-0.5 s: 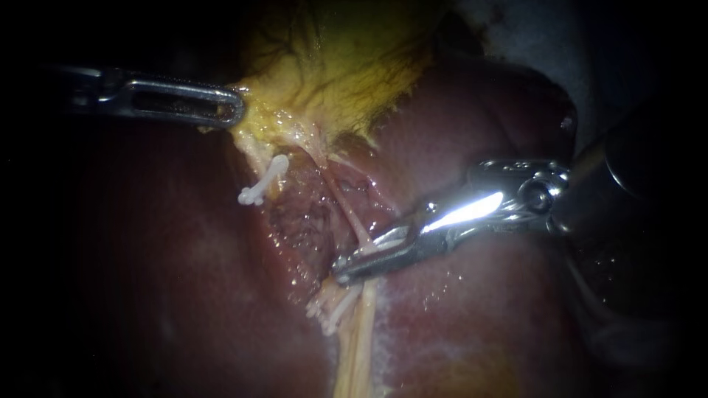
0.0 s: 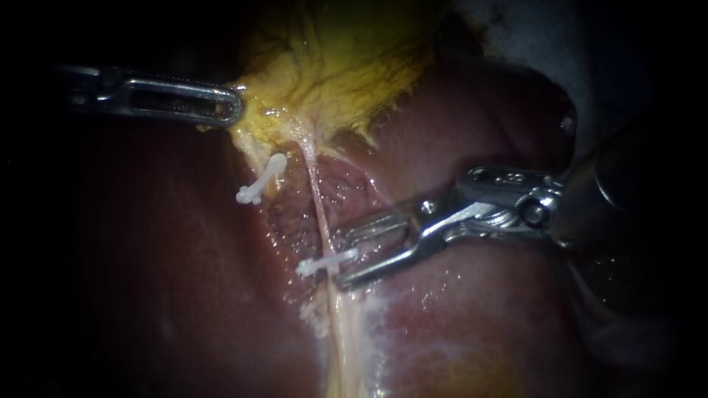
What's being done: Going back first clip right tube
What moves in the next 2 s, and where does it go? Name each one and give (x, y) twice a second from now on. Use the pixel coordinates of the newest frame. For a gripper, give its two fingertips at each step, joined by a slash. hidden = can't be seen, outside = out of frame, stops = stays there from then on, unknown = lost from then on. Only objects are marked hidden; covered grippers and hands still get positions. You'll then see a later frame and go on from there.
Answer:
white surgical clip: (327, 262) (326, 261) (325, 261) (341, 264) (347, 266)
white surgical clip: (262, 180) (261, 180) (259, 180) (289, 186) (301, 190)
yellow-green gallbladder: (331, 64) (330, 64) (330, 63) (347, 65) (355, 67)
thin pink tube: (329, 243) (327, 243) (326, 243) (343, 247) (351, 250)
left gripper: (243, 104)/(240, 113) (242, 104)/(238, 113) (240, 104)/(237, 113) (274, 112)/(271, 121) (291, 116)/(288, 125)
right gripper: (333, 240)/(340, 285) (386, 216)/(389, 276) (439, 192)/(438, 268) stops

